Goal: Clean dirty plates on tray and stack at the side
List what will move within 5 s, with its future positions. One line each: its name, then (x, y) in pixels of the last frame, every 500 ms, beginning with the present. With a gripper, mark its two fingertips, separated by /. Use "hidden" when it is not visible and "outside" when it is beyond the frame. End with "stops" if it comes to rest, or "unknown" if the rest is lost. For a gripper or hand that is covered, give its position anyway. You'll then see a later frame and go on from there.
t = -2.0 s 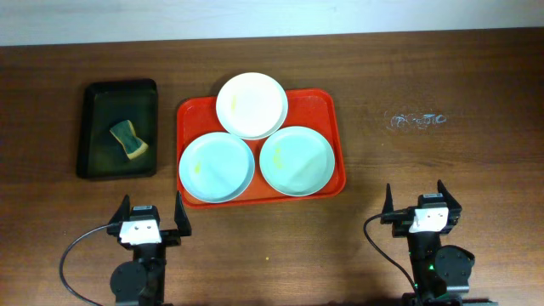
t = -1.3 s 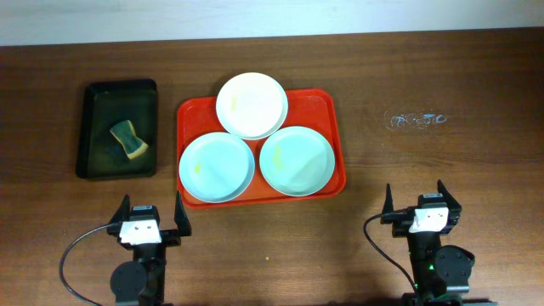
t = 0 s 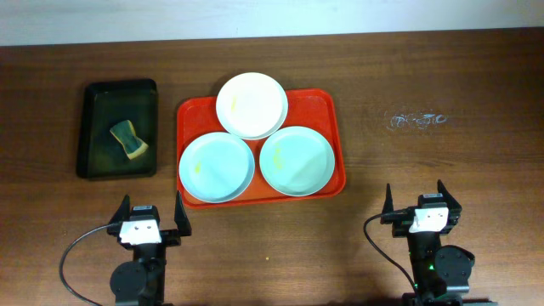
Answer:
green and yellow sponge: (128, 139) (128, 139) (128, 139) (128, 139) (128, 139) (128, 139) (128, 139) (117, 120) (133, 125) (192, 122) (213, 167)
robot's left gripper: (129, 196)/(177, 193) (129, 196)/(177, 193) (131, 195)/(178, 193) (194, 189)/(234, 233) (140, 61)/(187, 75) (97, 112)/(134, 97) (115, 141)/(139, 125) (126, 136)/(126, 136) (125, 135)/(125, 135) (215, 138)/(215, 138) (193, 163)/(228, 158)

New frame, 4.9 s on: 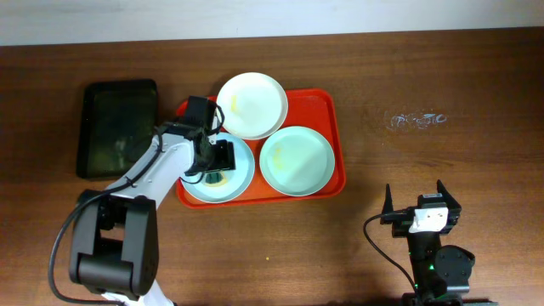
robot's left gripper: (205, 165)/(231, 162) (128, 155)/(175, 141) (127, 157)/(174, 143) (129, 158)/(175, 145) (129, 159)/(175, 145) (129, 158)/(176, 145) (129, 158)/(176, 144) (165, 157)/(190, 148) (195, 160)/(220, 153) (208, 167)/(226, 162) (199, 171)/(199, 171)
robot's right gripper: (388, 184)/(437, 179) (388, 184)/(437, 179) (374, 217)/(430, 178) (321, 111)/(345, 99) (229, 149)/(250, 142) (241, 151)/(257, 146) (248, 158)/(261, 154) (255, 167)/(262, 166) (256, 167)/(257, 167) stops

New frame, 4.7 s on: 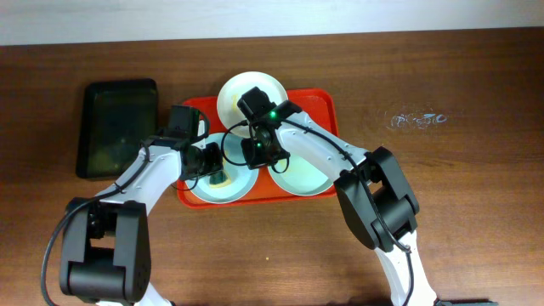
green and yellow sponge: (217, 168) (205, 166) (194, 163) (213, 162) (171, 160) (135, 159) (124, 163) (126, 163) (129, 164) stops
light blue plate: (221, 168) (220, 168) (220, 168) (219, 168) (220, 161) (227, 130) (257, 109) (312, 103) (374, 108) (377, 111) (377, 111)
white plate: (252, 105) (252, 105) (252, 105) (252, 105) (252, 105) (252, 105) (252, 105) (252, 105) (252, 105) (252, 105) (245, 118)
robot's left gripper: (211, 167)/(219, 165) (199, 156)/(199, 156) (194, 168)/(194, 168) (211, 160)/(211, 160) (175, 157)/(175, 157) (118, 155)/(118, 155) (117, 156)/(117, 156) (118, 156)/(118, 156) (121, 158)/(121, 158) (123, 156)/(123, 156) (125, 156)/(125, 156)
robot's right gripper: (256, 166)/(256, 166) (256, 165)/(256, 165) (255, 165)/(255, 164) (254, 165)/(255, 165) (249, 161)/(250, 161) (237, 110)/(238, 110) (230, 112)/(230, 111) (362, 101)/(362, 101) (417, 114)/(421, 116) (343, 83)/(366, 87) (281, 108)/(294, 105)

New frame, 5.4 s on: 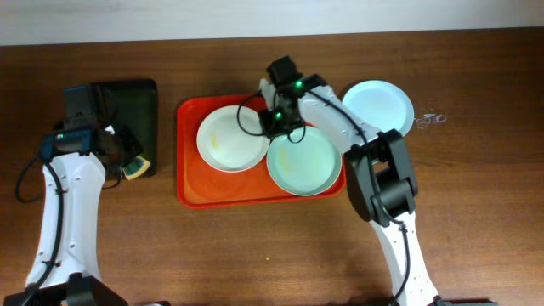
green and yellow sponge: (133, 163) (134, 163) (149, 159) (207, 148) (193, 146) (210, 136) (184, 134) (186, 152) (155, 148) (131, 154) (128, 156)
white plate: (233, 139) (231, 139) (228, 143) (221, 150) (219, 149) (218, 149) (215, 151) (213, 152) (233, 147) (250, 126) (268, 119)
robot's left gripper: (125, 155)/(125, 155) (126, 155)/(126, 155) (141, 151)/(141, 151) (207, 143)/(207, 143) (184, 144)/(184, 144) (209, 130)/(209, 130) (167, 133)/(167, 133) (195, 158)/(195, 158) (143, 137)/(143, 137) (113, 153)/(113, 153) (114, 153)/(114, 153)
robot's right gripper: (264, 136)/(269, 135) (249, 129)/(259, 122) (259, 130)/(259, 130) (255, 149)/(255, 149) (254, 149)/(254, 149) (254, 149)/(254, 149) (250, 150)/(251, 150) (251, 151)/(251, 151) (263, 144)/(263, 144) (246, 85)/(246, 85) (299, 97)/(299, 97)

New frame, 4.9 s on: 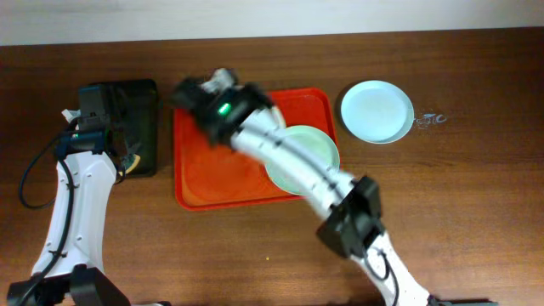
green and yellow sponge: (128, 156) (129, 156) (131, 156) (132, 157) (132, 157) (132, 157) (132, 157) (132, 157) (135, 156) (134, 150) (117, 133)
white plate: (252, 120) (330, 113) (377, 110) stops
pale green plate: (302, 160) (302, 160) (302, 160) (302, 160) (302, 160) (302, 160) (301, 160) (293, 159) (269, 155) (248, 153) (234, 151)
robot's left gripper: (113, 153)/(113, 153) (116, 152)/(116, 152) (117, 151)/(117, 151) (119, 154)/(119, 154) (119, 153)/(119, 153) (119, 153)/(119, 153) (119, 153)/(119, 153) (119, 153)/(119, 153) (122, 152)/(122, 152) (127, 147)/(127, 147) (117, 142)/(117, 142)
robot's right gripper: (267, 99)/(267, 99) (428, 91)/(428, 91) (392, 89)/(428, 100) (322, 152)/(345, 154) (324, 159)/(341, 161) (322, 163)/(339, 163) (328, 163)/(345, 163) (313, 165)/(328, 166) (301, 152)/(319, 152) (274, 147)/(274, 147) (269, 149)/(269, 149)

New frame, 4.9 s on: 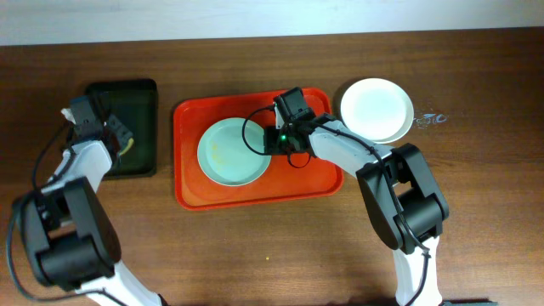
green and yellow sponge: (122, 140) (98, 103) (221, 136) (203, 159) (215, 167) (160, 160) (140, 157) (141, 157) (141, 155) (133, 137) hidden
pale green plate: (234, 151) (234, 151) (233, 153) (224, 157) (225, 160) (256, 139) (286, 107) (342, 86) (375, 98) (377, 109) (377, 109)
robot's left gripper: (112, 136)/(112, 136) (89, 110)/(89, 110) (217, 132)/(217, 132) (190, 155)/(190, 155) (208, 163)/(208, 163) (152, 145)/(152, 145) (126, 152)/(126, 152) (128, 152)/(128, 152) (128, 150)/(128, 150) (126, 129)/(126, 129) (121, 129)/(125, 125)
robot's right gripper: (269, 149)/(269, 149) (268, 149)/(269, 149) (266, 151)/(267, 151) (260, 155)/(260, 155) (260, 155)/(260, 155) (282, 154)/(282, 154) (307, 80)/(307, 80) (332, 79)/(333, 79) (431, 106)/(432, 106) (381, 88)/(419, 95) (328, 98)/(370, 88)

